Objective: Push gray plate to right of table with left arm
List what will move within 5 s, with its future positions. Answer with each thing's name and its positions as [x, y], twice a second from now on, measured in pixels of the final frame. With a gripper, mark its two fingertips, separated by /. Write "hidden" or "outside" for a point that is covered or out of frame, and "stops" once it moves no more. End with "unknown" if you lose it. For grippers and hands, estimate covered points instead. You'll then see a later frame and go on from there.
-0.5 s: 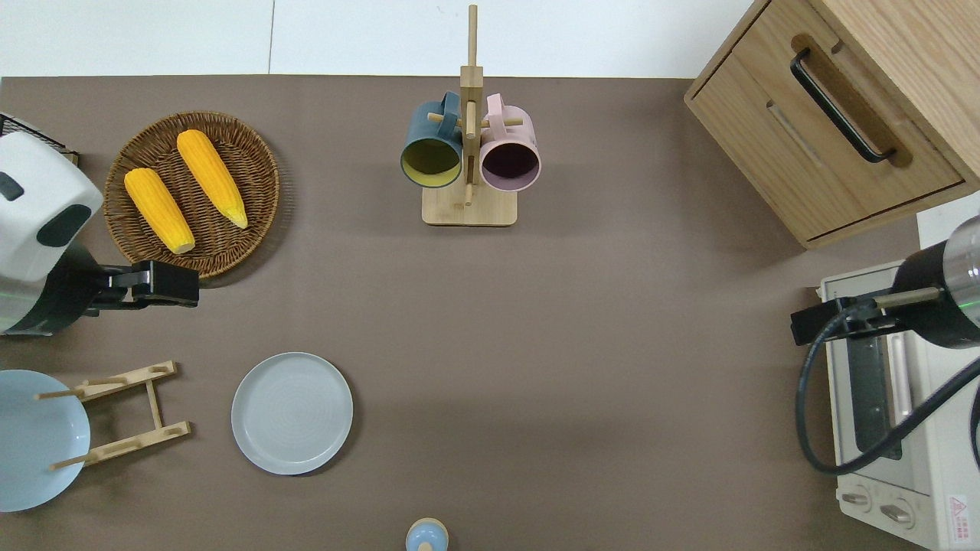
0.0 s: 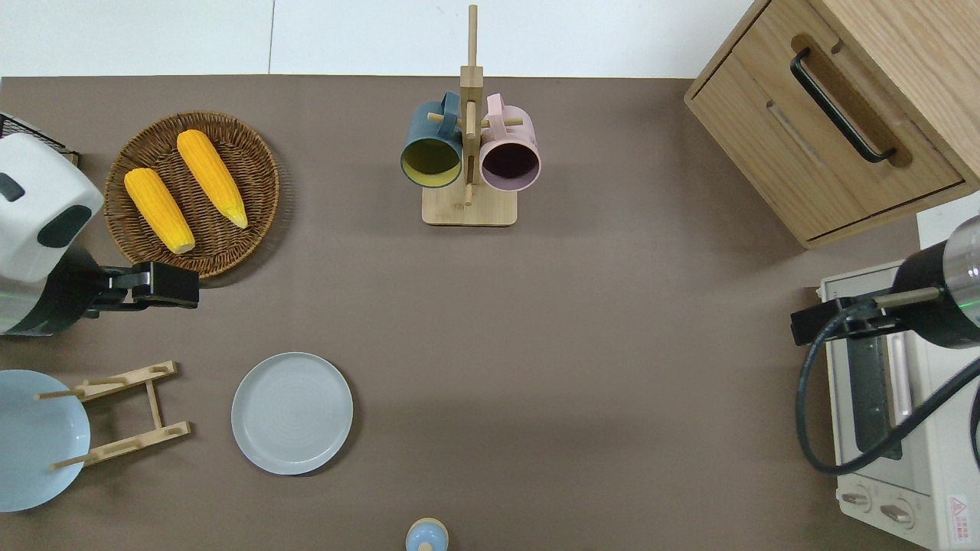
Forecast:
gray plate: [292, 413] [292, 413] [292, 413] [292, 413] [292, 413] [292, 413] [292, 413] [293, 411] [294, 406] [295, 402] [313, 396]
robot's left gripper: [192, 299]/[100, 309] [192, 302]/[100, 312] [191, 330]/[101, 341] [164, 376]/[79, 386] [193, 414]/[121, 425] [218, 416]/[155, 428] [235, 407]/[177, 419] [253, 400]/[198, 410] [254, 402]/[229, 407] [245, 403]/[241, 404] [250, 403]/[249, 403]

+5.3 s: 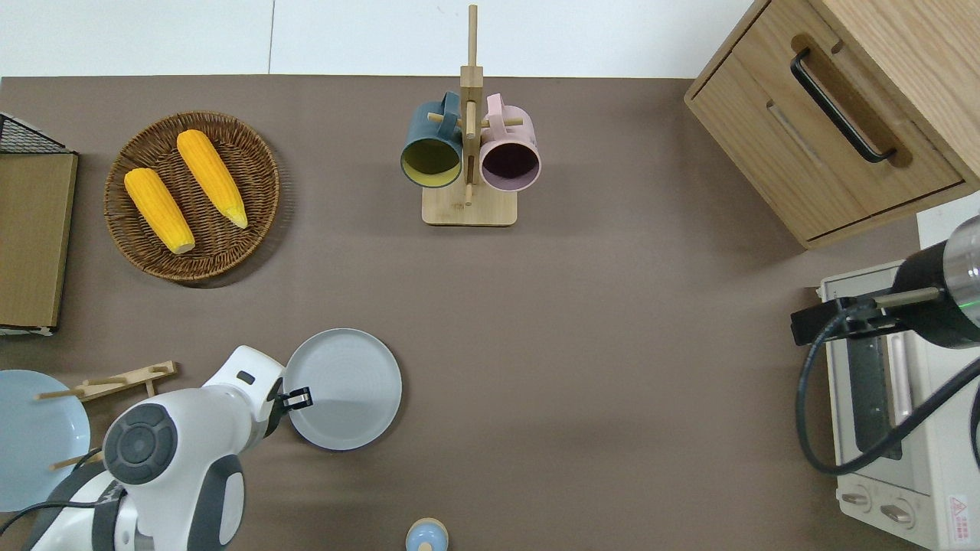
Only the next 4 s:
gray plate: [343, 389] [424, 378] [502, 374] [533, 369] stops
robot's left gripper: [292, 402]/[291, 402] [373, 395]/[372, 395] [457, 399]/[456, 400] [485, 393]/[484, 394] [502, 377]/[469, 396] [490, 362]/[436, 381] [383, 345]/[320, 351] [258, 334]/[183, 336] [172, 315]/[83, 318]

